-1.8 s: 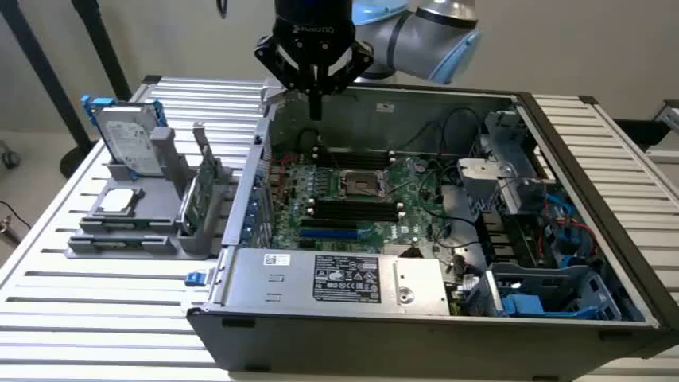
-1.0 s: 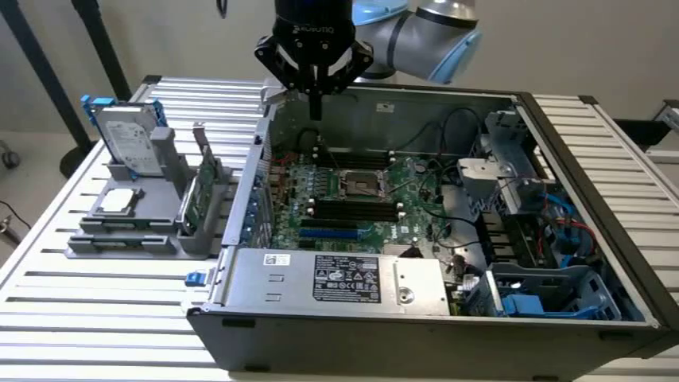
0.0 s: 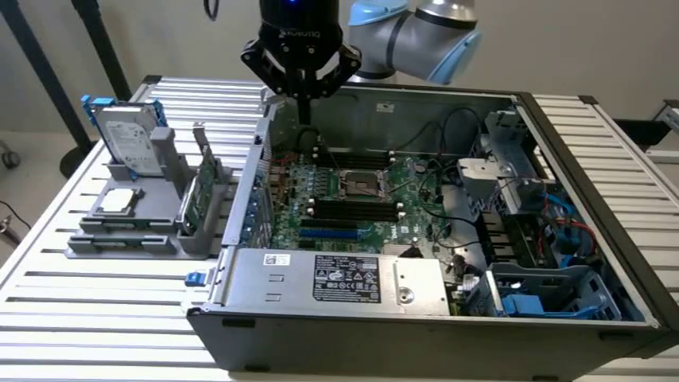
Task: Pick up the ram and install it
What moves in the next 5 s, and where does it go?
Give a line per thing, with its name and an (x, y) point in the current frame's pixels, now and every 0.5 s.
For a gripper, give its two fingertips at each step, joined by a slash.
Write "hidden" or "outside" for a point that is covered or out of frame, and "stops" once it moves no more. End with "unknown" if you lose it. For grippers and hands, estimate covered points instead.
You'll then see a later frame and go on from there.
gripper: (308, 118)/(307, 118) (290, 123)/(289, 123) (271, 126)/(270, 126) (253, 129)/(252, 129) (234, 131)/(234, 131) (217, 134)/(216, 134) (199, 136)/(199, 136) (182, 139)/(181, 138) (165, 141)/(165, 141) (148, 144)/(148, 144) (132, 147)/(132, 147)

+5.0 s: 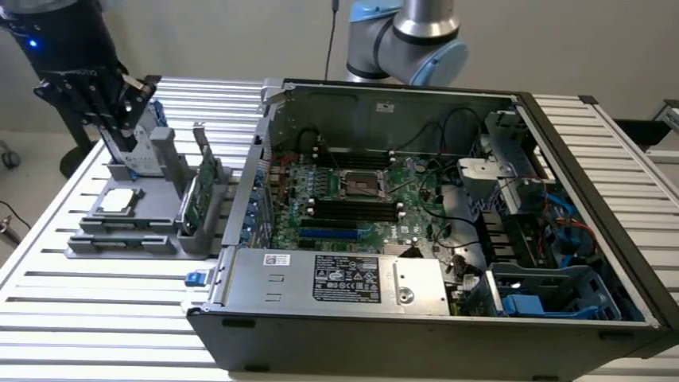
gripper: (132, 147)/(132, 147) (116, 150)/(116, 150) (101, 153)/(100, 153) (86, 154)/(85, 154) (82, 157)/(81, 157) (82, 159)/(81, 159) (83, 161)/(82, 161) (84, 165)/(83, 165) (86, 170)/(85, 170) (88, 176)/(87, 176) (88, 185)/(87, 185)

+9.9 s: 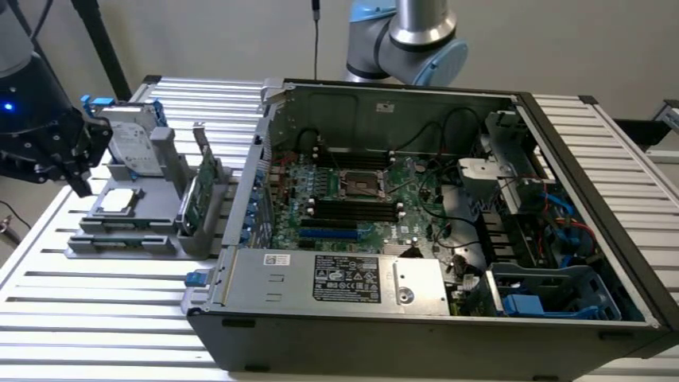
gripper: (85, 191)/(85, 192) (85, 193)/(85, 193) (85, 194)/(85, 194) (85, 195)/(85, 195) (85, 196)/(85, 196) (85, 197)/(85, 198) (85, 199)/(85, 199) (86, 200)/(85, 201) (87, 202)/(86, 202) (89, 203)/(88, 204) (92, 205)/(92, 205)

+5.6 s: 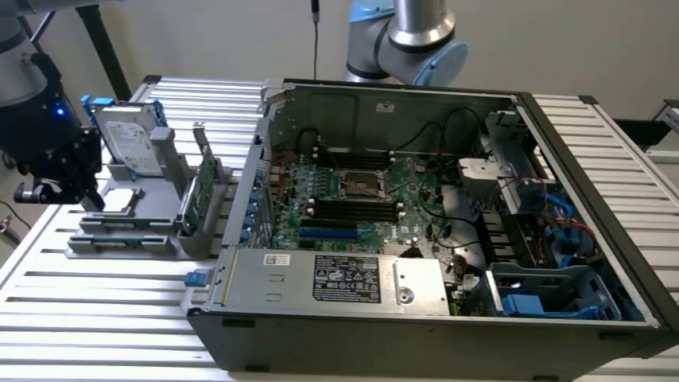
gripper: (96, 208)/(95, 208) (98, 212)/(98, 212) (101, 212)/(97, 218) (107, 210)/(96, 228) (110, 214)/(98, 232) (112, 218)/(101, 236) (115, 222)/(104, 240) (117, 225)/(107, 243) (120, 227)/(110, 245) stops

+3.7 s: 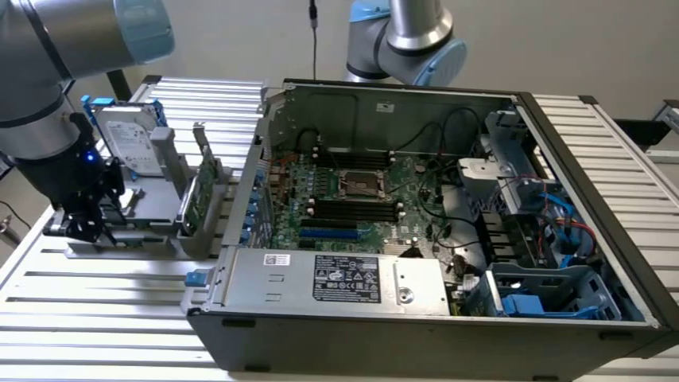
gripper: (119, 226)/(108, 244) (121, 228)/(111, 246) (121, 230)/(112, 248) (123, 232)/(113, 250) (123, 233)/(114, 250) (123, 233)/(113, 251) (122, 234)/(113, 252) (123, 234)/(114, 252) (122, 237)/(117, 248) stops

